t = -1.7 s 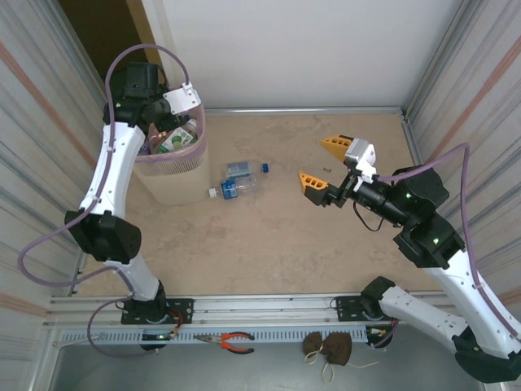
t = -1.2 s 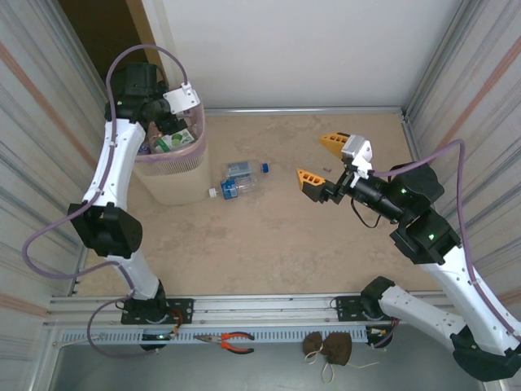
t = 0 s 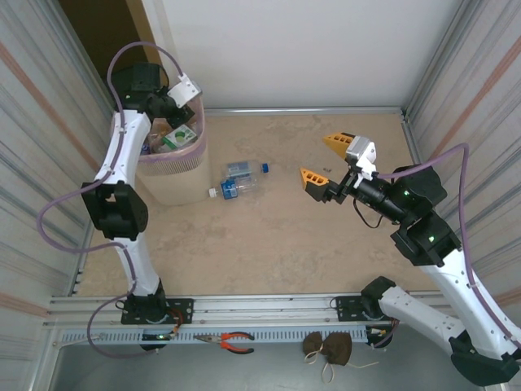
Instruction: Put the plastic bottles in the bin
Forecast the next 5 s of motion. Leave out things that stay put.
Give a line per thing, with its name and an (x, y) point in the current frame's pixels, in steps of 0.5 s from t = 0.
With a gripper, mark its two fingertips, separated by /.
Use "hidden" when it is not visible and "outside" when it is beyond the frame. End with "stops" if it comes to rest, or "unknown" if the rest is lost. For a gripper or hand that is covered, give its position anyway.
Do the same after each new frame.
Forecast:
clear bottle with blue label and white cap: (236, 187) (236, 187) (236, 187) (236, 187) (236, 187) (236, 187) (236, 187) (236, 188) (236, 191) (238, 195) (239, 198)
robot's left gripper: (185, 106)/(190, 112) (163, 99)/(170, 105) (168, 104)/(173, 108) (170, 105)/(175, 109) (194, 92)/(201, 99) (256, 129)/(261, 141) (256, 169)/(261, 185) (244, 180)/(252, 197) (243, 182)/(252, 200) (245, 188)/(254, 205) (249, 190)/(256, 203)
robot's right gripper: (304, 167)/(324, 140) (304, 167)/(325, 139) (304, 167)/(325, 139) (304, 168)/(324, 140) (304, 168)/(324, 140) (311, 171)/(332, 143) stops

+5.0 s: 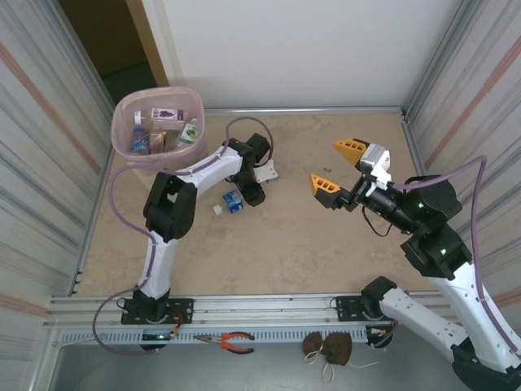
clear bottle with blue label and white cap: (239, 198) (237, 164) (192, 125) (147, 114) (141, 128) (144, 136) (146, 139) (148, 144) (147, 146) stops
robot's left gripper: (249, 189)/(256, 202) (254, 149)/(263, 163) (201, 99)/(215, 114) (131, 85)/(147, 89) (140, 114)/(153, 114) (137, 125)/(156, 122) (131, 97)/(148, 98) (142, 117)/(150, 118) (155, 124)/(161, 125) (152, 123)/(158, 124) (141, 141)/(147, 141)

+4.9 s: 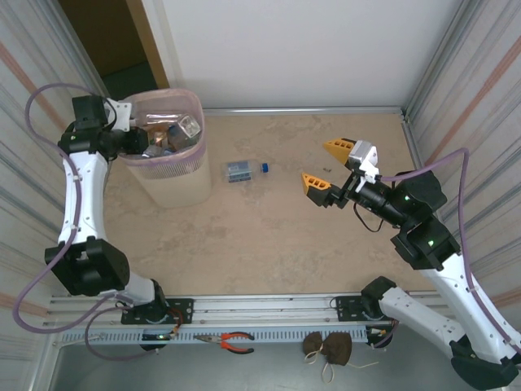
clear bottle with pale blue label and blue cap: (245, 170) (245, 170) (245, 170) (245, 170) (245, 170) (245, 170) (245, 170) (245, 170) (246, 173) (260, 152) (235, 126)
robot's left gripper: (140, 139)/(146, 139) (145, 141)/(153, 141) (180, 109)/(189, 111) (188, 127)/(194, 128) (183, 110)/(192, 112) (252, 130)/(260, 140) (267, 153)/(274, 168) (264, 161)/(269, 177) (267, 167)/(269, 174) (283, 143)/(287, 150) (262, 81)/(269, 88)
robot's right gripper: (305, 172)/(324, 145) (305, 172)/(325, 145) (305, 172)/(325, 145) (306, 173)/(326, 146) (307, 173)/(327, 146) (309, 175)/(329, 147) (312, 177)/(332, 150) (309, 177)/(330, 151) (310, 177)/(330, 151) (316, 179)/(337, 153) (316, 180)/(338, 154)

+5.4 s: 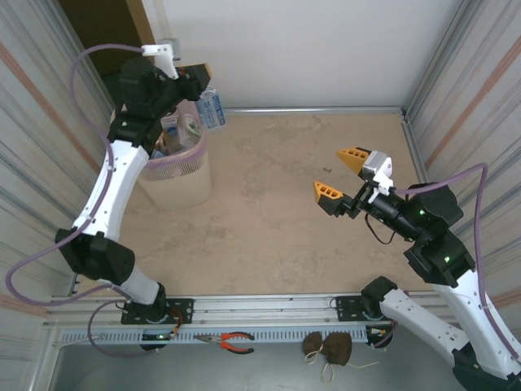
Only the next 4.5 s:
clear bottle with blue label and white cap: (143, 150) (143, 150) (143, 150) (143, 150) (143, 150) hidden hidden (142, 147) (144, 141) (147, 134)
clear bottle with pale blue label and blue cap: (209, 104) (178, 107) (157, 116) (151, 132) (151, 137) (151, 137) (151, 134) (151, 132) (153, 127) (155, 122)
bottle with green and white label: (190, 131) (190, 131) (190, 131) (190, 131) (190, 131) (190, 131) (189, 130) (189, 128) (191, 122) (193, 117)
bottle with purple grape label: (155, 120) (155, 120) (155, 120) (155, 120) (155, 120) hidden hidden (155, 116) (157, 111) (159, 106)
cream bin with pink rim: (164, 152) (164, 152) (164, 152) (164, 152) (164, 152) (164, 152) (164, 150) (163, 147) (165, 142) (167, 137)
robot's left gripper: (199, 68)/(207, 67) (139, 70)/(145, 63) (114, 104)/(118, 95) (118, 121)/(126, 102) (121, 95)/(129, 85) (183, 115)/(196, 115) (173, 197)/(197, 198) (146, 206)/(176, 201) (145, 193)/(174, 191) (158, 187)/(184, 188)
robot's right gripper: (316, 180)/(337, 153) (314, 181)/(334, 154) (313, 181)/(333, 154) (313, 181)/(332, 154) (310, 179)/(329, 153) (314, 172)/(337, 150) (336, 178)/(366, 173) (351, 201)/(380, 205) (349, 189)/(377, 191) (347, 183)/(373, 185)

